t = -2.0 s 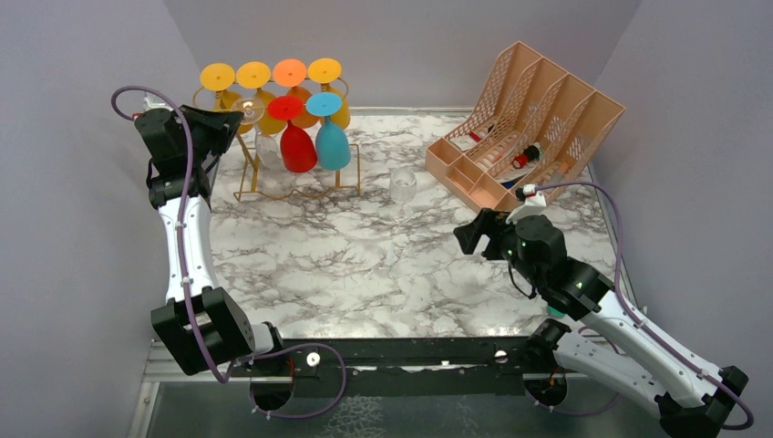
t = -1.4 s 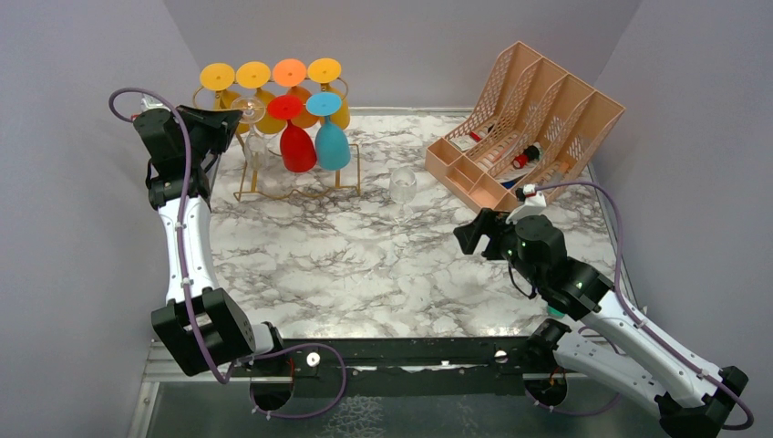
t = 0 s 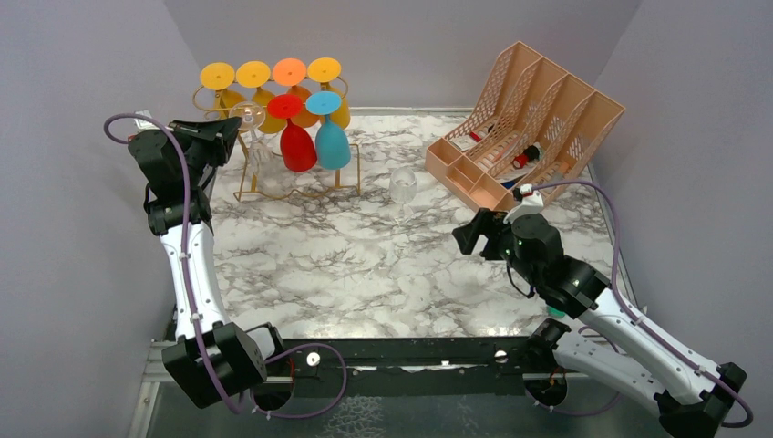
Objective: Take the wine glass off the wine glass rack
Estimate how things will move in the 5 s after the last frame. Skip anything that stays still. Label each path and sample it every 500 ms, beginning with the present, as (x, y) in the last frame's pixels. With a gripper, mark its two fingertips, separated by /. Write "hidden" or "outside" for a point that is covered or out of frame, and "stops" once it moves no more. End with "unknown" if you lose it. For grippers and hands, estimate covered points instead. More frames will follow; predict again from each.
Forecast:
clear champagne flute: (256, 146) (258, 187) (301, 227) (335, 238) (369, 254) (387, 259) (392, 258) (395, 256) (400, 253) (409, 254) (416, 256)
robot's left gripper: (237, 118)/(237, 117) (246, 150)/(246, 149) (303, 216)/(304, 215) (345, 233)/(346, 233) (379, 253)/(380, 253) (390, 255)/(392, 257) (392, 264)/(394, 267) (393, 277)/(393, 277) (391, 279)/(391, 279) (390, 293)/(390, 293) (386, 298)/(386, 298)
robot's right gripper: (456, 229)/(486, 231) (451, 224)/(481, 222) (445, 221)/(474, 215) (426, 236)/(446, 227) (403, 256)/(409, 251) (400, 260)/(400, 260) (400, 260)/(400, 260) (404, 260)/(409, 255) (437, 219)/(454, 219) (438, 229)/(446, 232) (436, 225)/(443, 227)

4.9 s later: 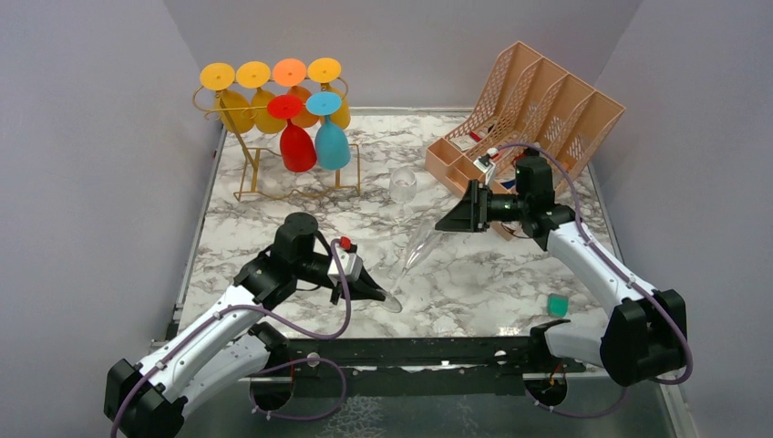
clear champagne flute: (415, 255) (417, 256) (417, 260) (417, 263) (417, 265) (418, 266) (419, 267) (419, 268) (419, 266) (426, 253) (441, 233)
robot's left gripper: (387, 297)/(387, 297) (385, 299)/(384, 299) (384, 301)/(384, 301) (382, 300)/(382, 300) (382, 300)/(382, 300) (382, 300)/(382, 301) (380, 303)/(380, 303) (378, 284)/(373, 309) (379, 268)/(374, 310) (364, 247)/(378, 284) (328, 229)/(359, 244)
robot's right gripper: (437, 226)/(443, 228) (436, 227)/(438, 230) (433, 231)/(433, 233) (432, 235)/(432, 237) (433, 237)/(433, 239) (434, 238)/(434, 240) (434, 242)/(434, 242) (433, 244)/(433, 244) (432, 244)/(433, 244) (436, 239)/(437, 239) (450, 216)/(451, 216)

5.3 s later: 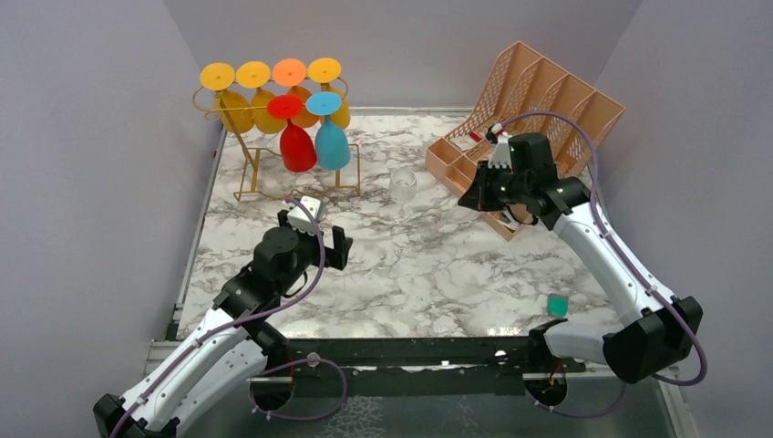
clear champagne flute: (457, 218) (453, 203) (440, 194) (438, 192) stops
robot's left gripper: (316, 227)/(351, 238) (306, 226)/(342, 234) (294, 222)/(332, 228) (290, 221)/(328, 227) (289, 221)/(328, 226) (289, 221)/(328, 226) (289, 221)/(327, 226) (289, 221)/(327, 226) (289, 221)/(327, 226) (290, 221)/(328, 226) (303, 218)/(340, 218)
robot's right gripper: (461, 202)/(462, 202) (453, 188)/(453, 187) (439, 182)/(439, 182) (433, 180)/(436, 179) (429, 180)/(432, 179) (427, 180)/(430, 178) (423, 179)/(427, 178) (419, 171)/(428, 167) (420, 167)/(432, 163) (436, 193)/(453, 187) (440, 225)/(458, 222)

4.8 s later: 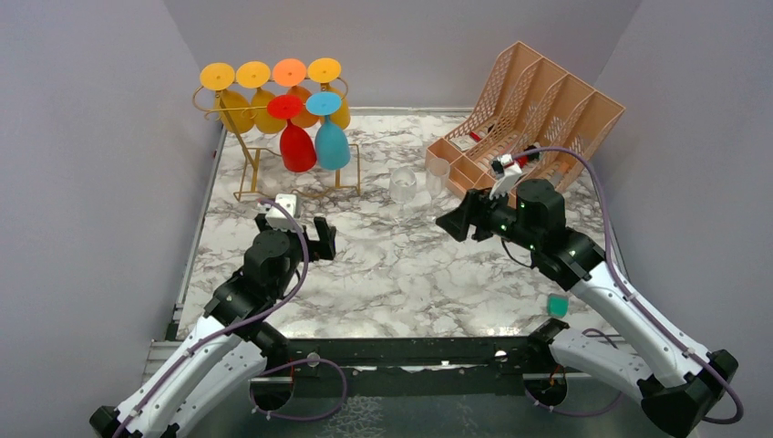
robot's left gripper: (297, 224)/(333, 227) (296, 207)/(330, 203) (287, 163)/(313, 151) (276, 144)/(290, 126) (272, 124)/(279, 108) (271, 115)/(275, 103) (274, 115)/(276, 107) (273, 112)/(274, 106) stops
robot's right gripper: (438, 219)/(457, 214) (444, 229)/(462, 227) (449, 225)/(468, 224) stops

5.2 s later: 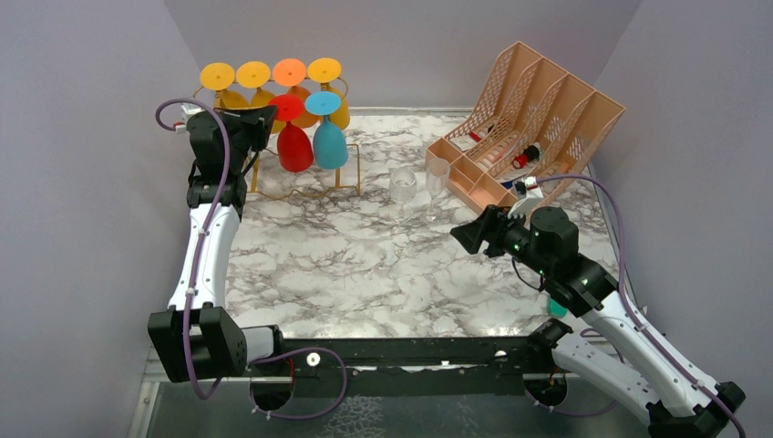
red wine glass: (292, 137) (291, 137) (290, 140) (283, 157) (304, 199) (352, 228) (384, 248) (395, 255) (400, 255) (403, 254) (401, 248)
robot's left gripper: (272, 106)/(272, 106) (270, 106)/(270, 106) (270, 109)/(270, 109) (267, 129)/(267, 129) (301, 176)/(301, 176) (359, 215)/(359, 215) (393, 237)/(393, 237) (402, 244)/(402, 244) (399, 249)/(403, 253) (398, 260)/(401, 263) (403, 263)/(403, 263)
robot's right gripper: (453, 229)/(473, 228) (453, 229)/(473, 228) (454, 230)/(473, 228) (454, 230)/(473, 228) (449, 227)/(467, 224) (434, 235)/(449, 230) (417, 251)/(425, 247) (414, 255)/(415, 254) stops

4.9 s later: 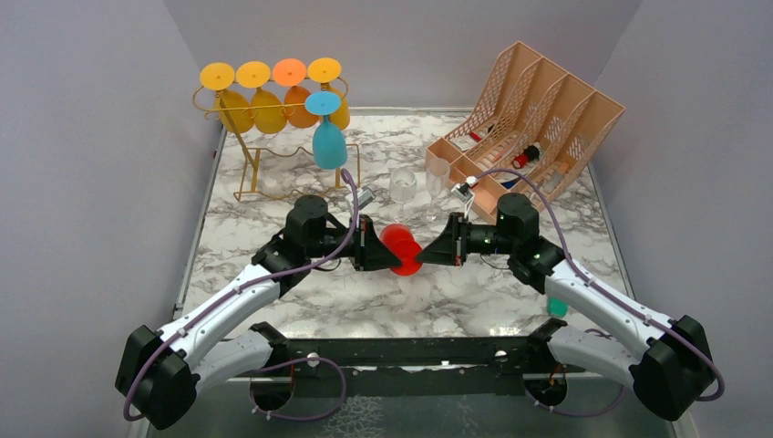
red wine glass: (401, 248) (402, 249) (405, 258) (411, 260) (413, 265) (419, 269) (423, 271) (427, 265) (447, 244) (476, 225) (479, 220)
robot's left gripper: (402, 262)/(402, 262) (401, 269)/(401, 269) (395, 287)/(395, 287) (389, 301)/(389, 301) (388, 305)/(388, 305) (390, 305)/(390, 305) (390, 304)/(388, 307) (394, 279)/(382, 320) (371, 247)/(385, 281) (324, 223)/(357, 237) (303, 222)/(340, 230)
robot's right gripper: (415, 258)/(415, 258) (421, 248)/(426, 245) (436, 226)/(453, 225) (433, 235)/(443, 236) (431, 246)/(433, 247) (435, 250)/(434, 250) (438, 255)/(438, 255) (436, 254)/(436, 254) (448, 236)/(448, 236) (474, 217)/(474, 217) (471, 213)/(471, 213)

